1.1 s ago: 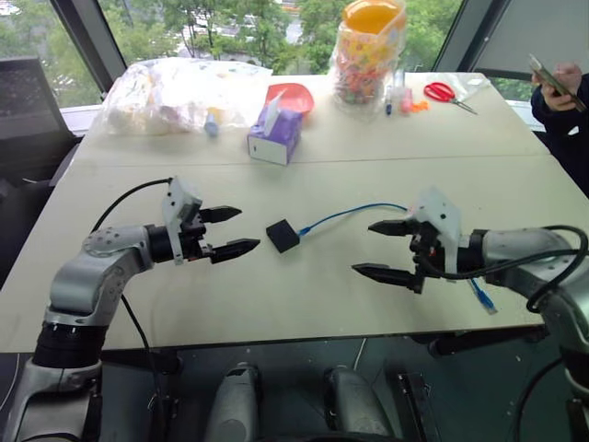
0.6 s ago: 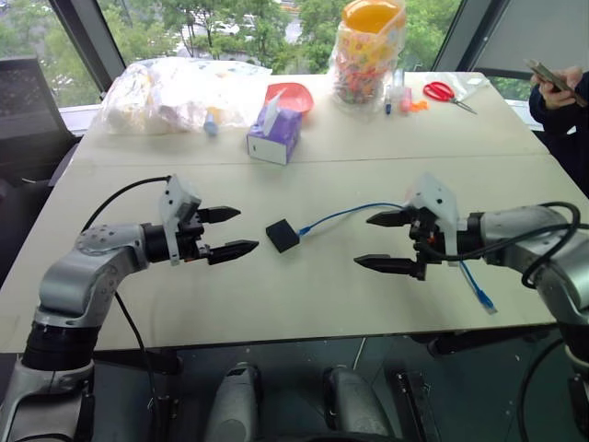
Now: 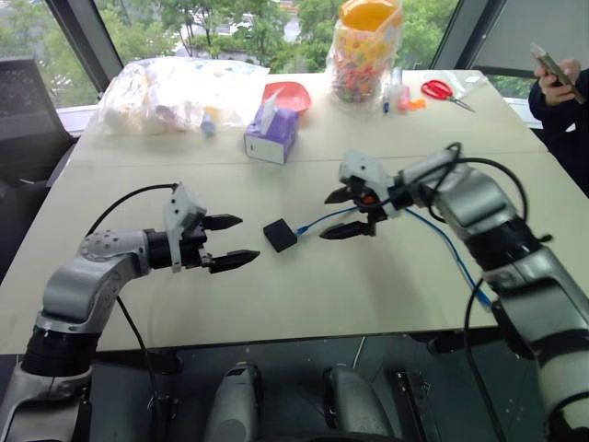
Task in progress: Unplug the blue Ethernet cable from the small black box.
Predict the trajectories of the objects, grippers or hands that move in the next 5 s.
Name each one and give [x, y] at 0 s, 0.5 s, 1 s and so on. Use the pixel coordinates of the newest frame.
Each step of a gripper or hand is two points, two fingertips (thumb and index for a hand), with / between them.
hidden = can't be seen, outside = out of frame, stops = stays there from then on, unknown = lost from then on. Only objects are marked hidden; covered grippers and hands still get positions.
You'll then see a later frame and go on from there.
small black box: [283, 236] [283, 236] [276, 225] [286, 197] [276, 190] [264, 191] [260, 195] [258, 197] [258, 199] [257, 201] [252, 202]
blue Ethernet cable: [411, 219] [411, 219] [408, 225] [417, 213] [410, 211] [401, 215] [394, 224] [390, 230] stops
smartphone: [557, 72] [557, 71] [553, 75] [558, 71] [556, 70] [556, 68] [554, 60] [551, 50] [550, 50] [556, 59] [565, 68]
left gripper: [243, 220]/[260, 252] [237, 227]/[257, 261] [236, 226]/[257, 259] [245, 195]/[263, 223] [260, 189]/[270, 205] [269, 186]/[271, 192] [266, 189]/[268, 196] [265, 192]/[267, 198] [265, 193]/[267, 200] [263, 195]/[265, 203] [258, 197]/[260, 204]
right gripper: [324, 203]/[318, 236] [306, 215]/[305, 246] [298, 227]/[296, 234] [305, 202]/[305, 204] [300, 192]/[300, 197] [291, 190]/[292, 197] [285, 191]/[281, 208] [280, 198]/[272, 217] [278, 201]/[269, 216] [280, 205]/[274, 215] [287, 201]/[280, 212]
human hand: [560, 64]/[536, 72] [559, 61]/[536, 69] [555, 69]/[528, 73] [558, 63]/[537, 68] [557, 57]/[535, 68] [559, 55]/[536, 66] [555, 47]/[536, 57] [553, 41]/[535, 48] [553, 40]/[532, 47] [558, 52]/[537, 59] [568, 58]/[546, 70]

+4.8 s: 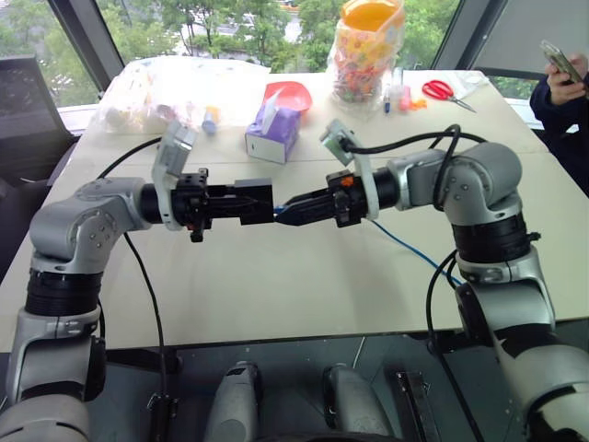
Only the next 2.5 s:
small black box: [255, 201] [248, 204] [241, 207] [263, 201] [280, 203] [281, 208]
blue Ethernet cable: [388, 234] [401, 226] [414, 219] [423, 217] stops
smartphone: [565, 67] [564, 70] [564, 73] [561, 68] [555, 65] [550, 67]
left gripper: [261, 195]/[263, 203] [254, 199]/[256, 206] [247, 202]/[249, 209] [269, 195]/[273, 206] [280, 195]/[292, 212] [271, 195]/[294, 222]
right gripper: [282, 206]/[273, 218] [295, 192]/[290, 201] [309, 178]/[307, 184] [322, 173]/[320, 178] [360, 182]/[340, 192] [378, 191]/[345, 207]
human hand: [569, 58]/[547, 69] [566, 59]/[544, 71] [564, 60]/[542, 72] [564, 55]/[541, 66] [560, 51]/[535, 61] [556, 52]/[531, 64]

